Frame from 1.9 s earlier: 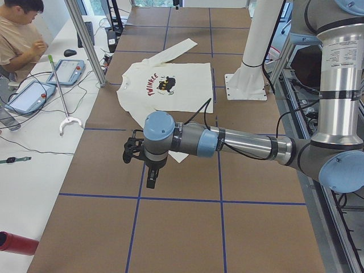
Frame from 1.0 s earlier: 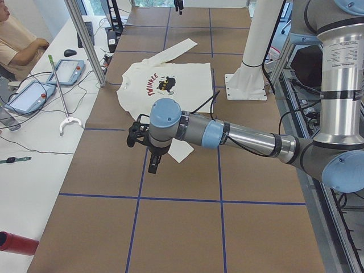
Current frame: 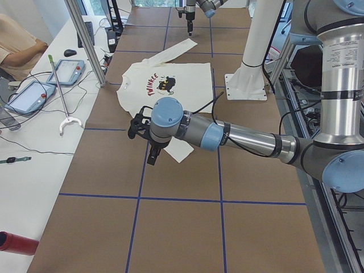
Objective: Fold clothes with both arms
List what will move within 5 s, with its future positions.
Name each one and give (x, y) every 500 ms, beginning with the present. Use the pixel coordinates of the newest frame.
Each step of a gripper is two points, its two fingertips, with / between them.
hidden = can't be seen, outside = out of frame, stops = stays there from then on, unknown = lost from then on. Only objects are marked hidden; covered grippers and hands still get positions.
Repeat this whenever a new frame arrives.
robot's left gripper: (152, 160)/(160, 141) (152, 159)/(160, 140) (152, 160)/(160, 140) (152, 160)/(160, 140) (153, 161)/(160, 142) (153, 161)/(160, 142) (153, 160)/(161, 140) (151, 160)/(159, 141) (149, 160)/(157, 142) (152, 159)/(159, 141) (156, 171)/(161, 153)
robot's right gripper: (190, 36)/(189, 33) (189, 39)/(188, 36) (190, 41)/(189, 38) (190, 41)/(190, 39) (189, 41)/(189, 41) (181, 39)/(181, 39) (164, 52)/(164, 52) (160, 84)/(160, 84) (159, 97)/(160, 94) (159, 83)/(163, 79) (163, 61)/(165, 57)

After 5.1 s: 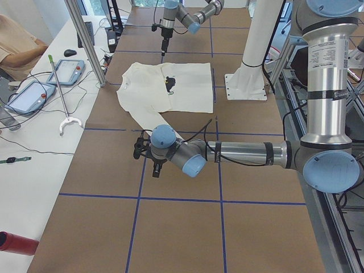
cream long-sleeve shirt: (162, 95) (162, 95) (162, 95) (162, 95) (162, 95) (162, 95) (163, 94) (163, 94) (164, 91) (165, 88) (166, 87)
robot's left gripper: (157, 172)/(161, 155) (164, 168)/(168, 152) (173, 164)/(175, 150) (177, 163)/(179, 152) (178, 163)/(179, 154) (178, 162)/(178, 154) (177, 153)/(177, 152) (170, 117)/(170, 117) (157, 70)/(157, 70) (163, 56)/(163, 56) (168, 58)/(166, 56)
robot's right gripper: (163, 56)/(165, 53) (165, 42)/(165, 38) (165, 40)/(165, 37) (165, 40)/(165, 37) (165, 40)/(165, 37) (165, 40)/(165, 37) (165, 40)/(165, 37) (165, 39)/(165, 36) (168, 32)/(167, 30) (171, 31)/(170, 28) (173, 31)/(172, 28)

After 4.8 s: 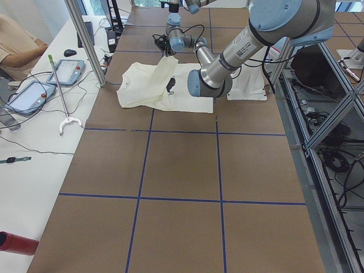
robot's left gripper: (167, 56)/(166, 56) (171, 61)/(164, 54) (176, 71)/(170, 60) (170, 77)/(167, 65) (163, 83)/(162, 71) (162, 82)/(161, 70) (163, 83)/(161, 71) (163, 84)/(162, 72) (163, 85)/(162, 73) (164, 84)/(162, 72) (182, 95)/(177, 84)
robot's right gripper: (172, 31)/(172, 28) (173, 31)/(172, 28) (174, 39)/(174, 36) (190, 57)/(192, 55) (201, 62)/(202, 60) (205, 63)/(207, 59) (208, 64)/(209, 62) (208, 65)/(209, 63) (208, 65)/(209, 64) (208, 64)/(208, 64) (209, 61)/(209, 61)

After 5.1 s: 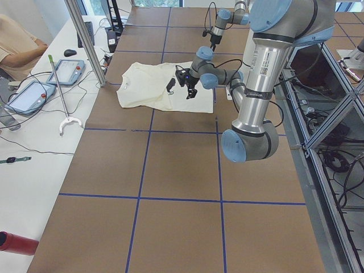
cream long-sleeve shirt: (166, 87) (166, 87) (166, 87) (166, 87) (166, 87) (169, 85) (174, 83) (175, 82) (170, 82) (164, 83) (161, 84)
robot's left gripper: (187, 98)/(182, 87) (205, 109)/(199, 99) (212, 114)/(206, 105) (212, 115)/(207, 107) (210, 113)/(209, 110) (210, 109)/(210, 109) (215, 98)/(215, 98) (223, 89)/(223, 89) (195, 82)/(195, 82) (162, 91)/(162, 91) (151, 100)/(151, 99)
robot's right gripper: (209, 60)/(209, 60) (209, 60)/(209, 60) (209, 60)/(209, 60) (208, 60)/(208, 60) (208, 60)/(208, 60) (208, 60)/(208, 60) (215, 57)/(215, 57) (221, 54)/(221, 54) (203, 52)/(203, 52) (172, 54)/(172, 54) (157, 54)/(157, 54)

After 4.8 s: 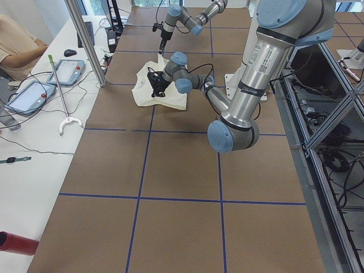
robot's left gripper: (153, 96)/(153, 96) (148, 104)/(148, 103) (145, 104)/(145, 104) (145, 104)/(144, 103) (145, 107)/(143, 102) (146, 107)/(144, 102) (147, 108)/(145, 102) (147, 104)/(145, 98) stops
robot's right gripper: (161, 54)/(161, 54) (152, 55)/(152, 55) (148, 56)/(148, 56) (148, 56)/(148, 56) (148, 57)/(148, 57) (149, 57)/(150, 53) (168, 57)/(170, 54) (174, 60)/(178, 57) (177, 61)/(180, 58) (179, 64)/(182, 61) (181, 63)/(181, 63)

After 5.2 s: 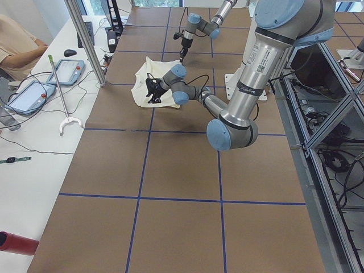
cream long-sleeve shirt: (159, 84) (159, 84) (159, 84) (159, 84) (159, 84) (169, 79) (182, 75) (200, 73) stops
robot's left gripper: (149, 103)/(147, 97) (150, 103)/(148, 98) (150, 104)/(149, 98) (150, 104)/(149, 98) (150, 104)/(149, 98) (151, 102)/(149, 96) (155, 96)/(153, 91) (167, 85)/(165, 79) (189, 85)/(186, 78) (198, 91)/(194, 84) (196, 97)/(192, 90)
robot's right gripper: (181, 63)/(181, 63) (178, 62)/(179, 61) (176, 62)/(179, 60) (176, 62)/(179, 60) (178, 62)/(178, 62) (188, 59)/(188, 59) (217, 58)/(217, 58) (234, 56)/(234, 56) (216, 51)/(217, 50) (203, 48)/(205, 47) (201, 48)/(203, 47)

